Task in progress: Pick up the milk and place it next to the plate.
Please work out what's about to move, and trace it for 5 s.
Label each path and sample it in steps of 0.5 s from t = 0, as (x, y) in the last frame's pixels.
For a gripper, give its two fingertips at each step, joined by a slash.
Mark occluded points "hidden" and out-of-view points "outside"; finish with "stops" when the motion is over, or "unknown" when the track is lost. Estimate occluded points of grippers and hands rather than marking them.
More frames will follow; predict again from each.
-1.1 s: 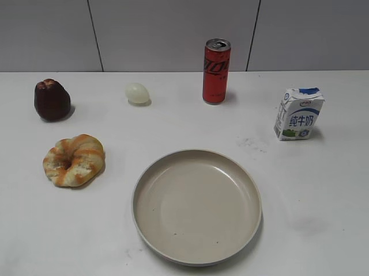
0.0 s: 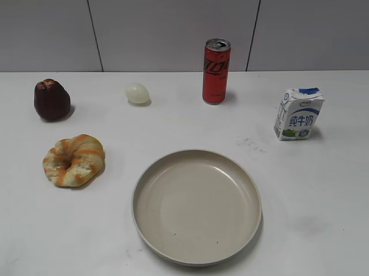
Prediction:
white and blue milk carton: (299, 114) (299, 114) (299, 114) (299, 114) (298, 114) (298, 113) (298, 113) (309, 101) (327, 109) (318, 167) (298, 179)
robot's right gripper: outside outside outside (331, 88)/(334, 60) (295, 108)/(292, 84) (299, 124)/(293, 101) (301, 117)/(298, 106) (306, 104)/(303, 92) (342, 106)/(340, 91) (315, 163)/(311, 145) (296, 182)/(292, 167)

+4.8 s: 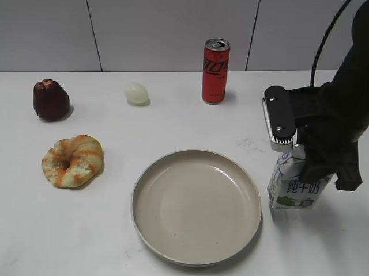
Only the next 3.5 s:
white and blue milk carton: (300, 178) (294, 181) (291, 183) stops
robot's right gripper: (305, 180)/(301, 164) (295, 187)/(290, 165) (287, 147)/(292, 114) (331, 27)/(365, 17) outside outside outside outside

